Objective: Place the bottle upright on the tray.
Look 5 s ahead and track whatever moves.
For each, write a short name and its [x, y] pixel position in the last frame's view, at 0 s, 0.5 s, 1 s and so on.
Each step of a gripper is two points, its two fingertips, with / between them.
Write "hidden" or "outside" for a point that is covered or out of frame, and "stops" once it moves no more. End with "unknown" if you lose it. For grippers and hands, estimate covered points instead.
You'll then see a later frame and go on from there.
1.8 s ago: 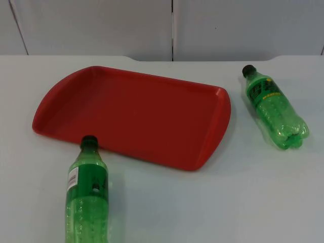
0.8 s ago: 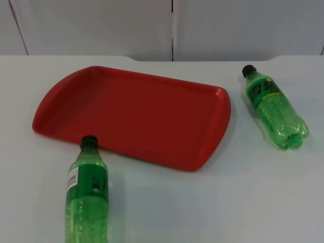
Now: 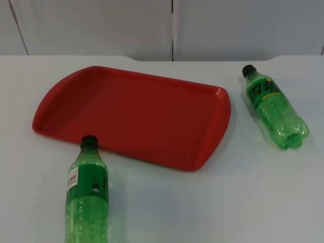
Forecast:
robot's left gripper: outside outside outside outside/[47, 103] [34, 149]/[100, 140] [63, 170]/[121, 161] [65, 178]/[120, 173] [68, 189]/[120, 183] [66, 208]/[118, 199] [69, 195]/[121, 189] [80, 195]/[108, 192]

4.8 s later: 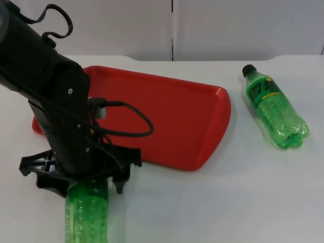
green plastic soda bottle: [88, 198] [90, 198] [103, 101] [100, 57] [92, 26] [90, 3] [105, 12] [104, 30] [98, 45] [102, 58] [102, 58]
robot's left gripper: [76, 194]/[114, 190] [80, 195]/[108, 192] [97, 110]/[125, 105] outside outside outside outside outside/[117, 0] [89, 21]/[111, 24] [93, 38]/[114, 41] [94, 40]/[115, 43]

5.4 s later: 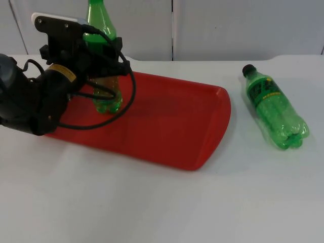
robot's left gripper: [93, 39]/[116, 44] [87, 39]/[125, 46] [83, 64]/[121, 72] [75, 80]/[114, 88] [67, 65]/[110, 75] [30, 14]/[82, 22] outside outside outside outside outside

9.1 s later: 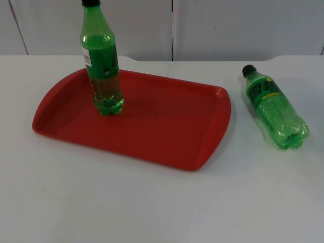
green plastic soda bottle: [275, 109] [275, 109] [275, 109] [275, 109] [275, 109] [275, 109] [273, 108] [275, 96] [292, 41] hidden hidden
robot's right gripper: outside outside [298, 39]/outside [257, 77]/[293, 80] [248, 90]/[282, 93] [245, 93]/[278, 96] [241, 95]/[270, 98] [247, 95]/[265, 97] [264, 10]/[284, 11] outside outside

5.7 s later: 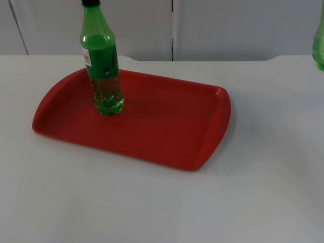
green plastic soda bottle: [320, 33] [311, 15] [259, 43] [230, 43] [201, 42] [186, 48] [182, 58] stops
robot's right gripper: outside outside outside [203, 23]/[222, 11] [176, 24]/[194, 13] [168, 34]/[185, 27] [167, 44]/[183, 36] [164, 46]/[181, 38] [163, 47]/[182, 37] [161, 66]/[190, 51] [173, 86]/[203, 70]

